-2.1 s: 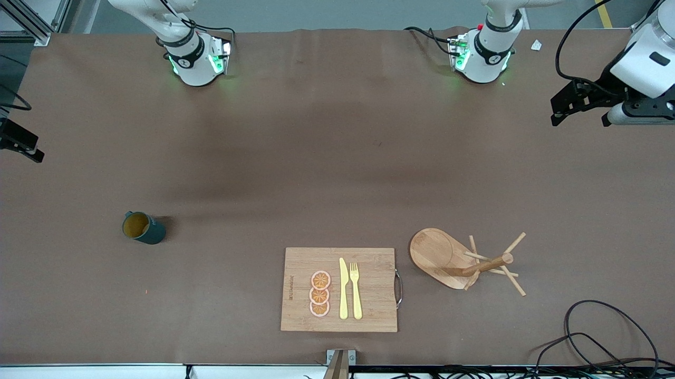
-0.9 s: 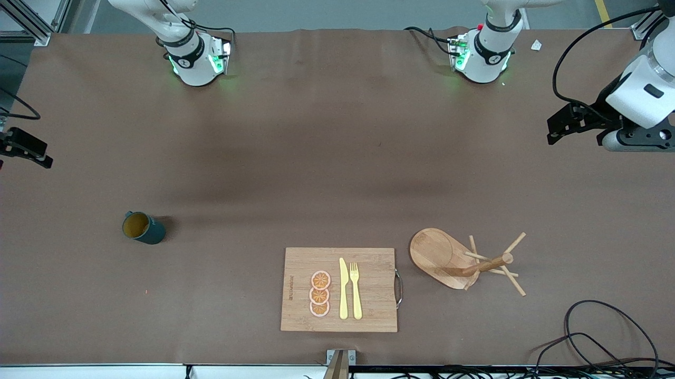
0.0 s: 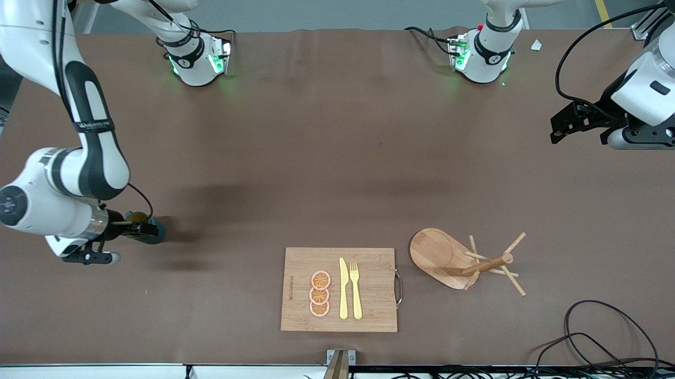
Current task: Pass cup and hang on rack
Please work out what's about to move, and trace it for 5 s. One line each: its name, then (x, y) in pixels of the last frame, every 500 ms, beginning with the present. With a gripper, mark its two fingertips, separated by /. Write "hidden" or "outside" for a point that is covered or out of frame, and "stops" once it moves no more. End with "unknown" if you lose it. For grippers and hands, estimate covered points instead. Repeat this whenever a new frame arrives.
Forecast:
dark teal cup: (143, 227) (143, 227) (147, 241) (232, 238) (299, 229) (328, 224) (356, 219) (366, 217) stops
robot's left gripper: (554, 140)/(599, 141) (551, 141)/(596, 141) (551, 140)/(596, 141) (554, 140)/(599, 141) (543, 148)/(587, 149) (524, 170)/(564, 172) (489, 181)/(528, 179) (407, 192)/(440, 181) (357, 202)/(384, 186) (338, 199)/(359, 183) (341, 212)/(358, 197)
robot's right gripper: (126, 232)/(155, 232) (144, 230)/(160, 231) (153, 238)/(154, 238) (236, 237)/(237, 237) (362, 213)/(364, 214) (368, 213)/(375, 215) (313, 235)/(343, 243) (155, 256)/(192, 261) (53, 231)/(92, 234) (41, 191)/(82, 192) outside/(46, 199)

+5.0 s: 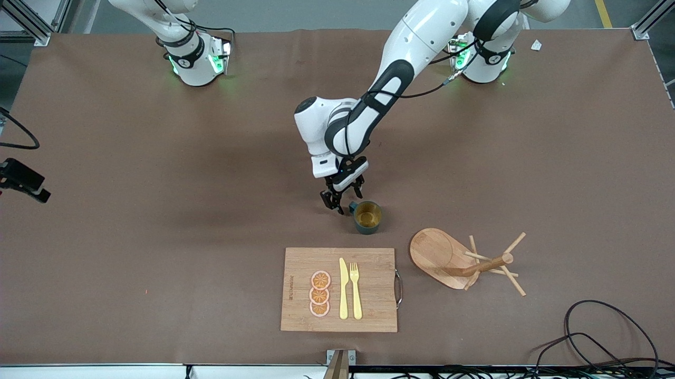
dark teal cup: (366, 217) (366, 217) (374, 228) (381, 239) (391, 250) (411, 258) (428, 254) (441, 252) (458, 253) (464, 255) (467, 257)
robot's left gripper: (341, 212)/(358, 197) (350, 216)/(361, 207) (351, 221)/(355, 217) (357, 235)/(361, 229) (369, 240)/(371, 233) (398, 250)/(400, 243) (415, 249)/(416, 242) (427, 248)/(428, 240) (448, 251)/(448, 243) (457, 255)/(457, 246) (460, 256)/(460, 248)
robot's right gripper: (0, 197)/(46, 199) (20, 181)/(63, 182) (11, 181)/(56, 182) (11, 172)/(56, 173) stops

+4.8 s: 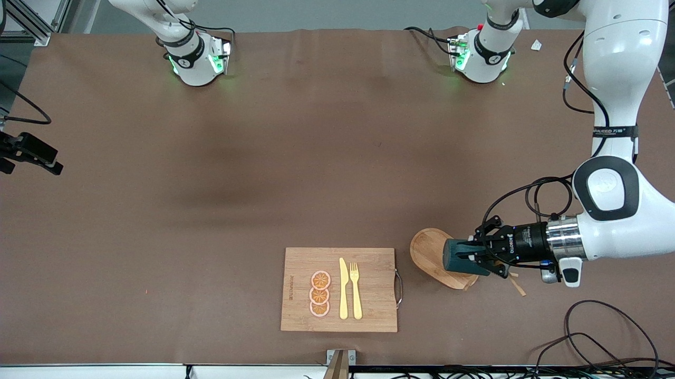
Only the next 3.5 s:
robot's left gripper: (459, 255)/(458, 247) (460, 257)/(459, 247) (469, 270)/(466, 236) (482, 258)/(485, 224) (495, 219)/(526, 204) (539, 172)/(584, 171) (543, 120)/(588, 120) (550, 110)/(596, 109)

